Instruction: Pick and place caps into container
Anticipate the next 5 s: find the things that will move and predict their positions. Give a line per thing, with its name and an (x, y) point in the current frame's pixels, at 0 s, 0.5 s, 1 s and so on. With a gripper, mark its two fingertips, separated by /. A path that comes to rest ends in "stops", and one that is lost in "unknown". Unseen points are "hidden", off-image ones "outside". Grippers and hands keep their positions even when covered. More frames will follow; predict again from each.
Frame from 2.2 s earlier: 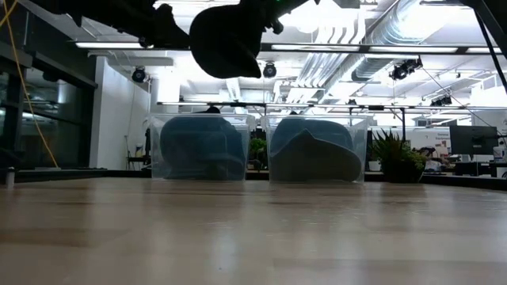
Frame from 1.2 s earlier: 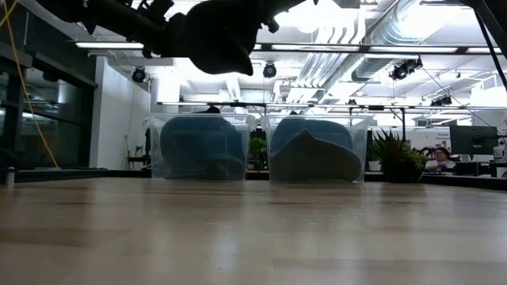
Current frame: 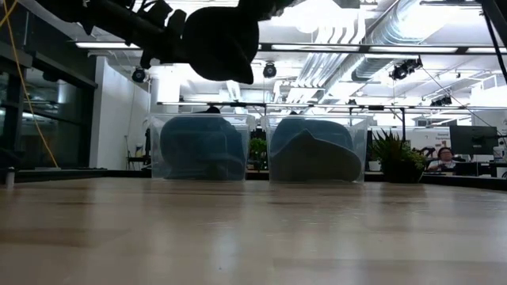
black baseball cap: (220, 44) (224, 47) (228, 50) (231, 50) (235, 43) (240, 51) (246, 59) (234, 71) (212, 87) (211, 110) (210, 117)
robot's left gripper: (197, 61)/(197, 61) (196, 59)/(196, 59) (195, 53)/(195, 52) (202, 56)/(202, 55) (201, 46)/(201, 46) (201, 48)/(201, 46) (202, 62)/(201, 52) (174, 46)/(176, 33) (164, 42)/(166, 30) (162, 48)/(164, 36) (162, 50)/(163, 38)
robot's right gripper: (235, 21)/(240, 21) (266, 2)/(268, 4) (273, 33)/(265, 28) (248, 49)/(241, 38) (243, 52)/(240, 45) (242, 53)/(242, 53) (248, 56)/(247, 56) (244, 58)/(244, 58) (213, 79)/(214, 78) (212, 101)/(212, 101) (210, 119)/(210, 119)

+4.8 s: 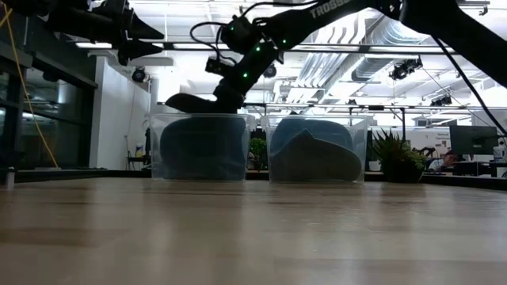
robot's left gripper: (162, 49)/(164, 37) (162, 52)/(163, 39) (161, 53)/(163, 41) (161, 54)/(163, 41) (161, 55)/(163, 42) (160, 58)/(162, 44) stops
robot's right gripper: (210, 115)/(210, 115) (211, 120)/(212, 120) (207, 112)/(210, 109) (206, 90)/(208, 89) (218, 89)/(218, 89) (214, 108)/(215, 108) (217, 121)/(217, 121) (221, 92)/(221, 92) (239, 84)/(239, 84) (226, 100)/(226, 100) (222, 124)/(222, 124)

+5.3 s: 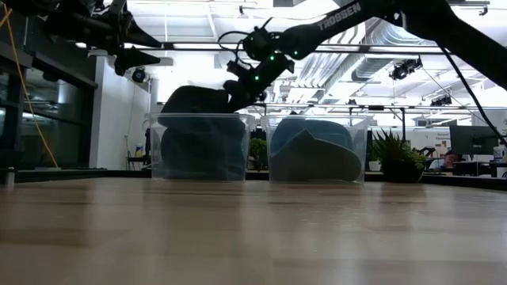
black baseball cap: (201, 117) (201, 124) (200, 129) stops
robot's left gripper: (160, 60)/(161, 45) (154, 57)/(155, 43) (137, 62)/(139, 47) (134, 78)/(133, 61) (140, 83)/(139, 68) (143, 89)/(141, 76) (142, 92)/(141, 81) (142, 96)/(141, 85) (141, 101)/(140, 90) stops
robot's right gripper: (225, 113)/(225, 113) (239, 95)/(239, 95) (259, 44)/(259, 44) (256, 48)/(256, 48) (297, 32)/(297, 32) (327, 48)/(327, 48) (343, 60)/(343, 60) (360, 73)/(360, 73) (383, 78)/(383, 78) (394, 91)/(394, 91) (394, 90)/(394, 90)

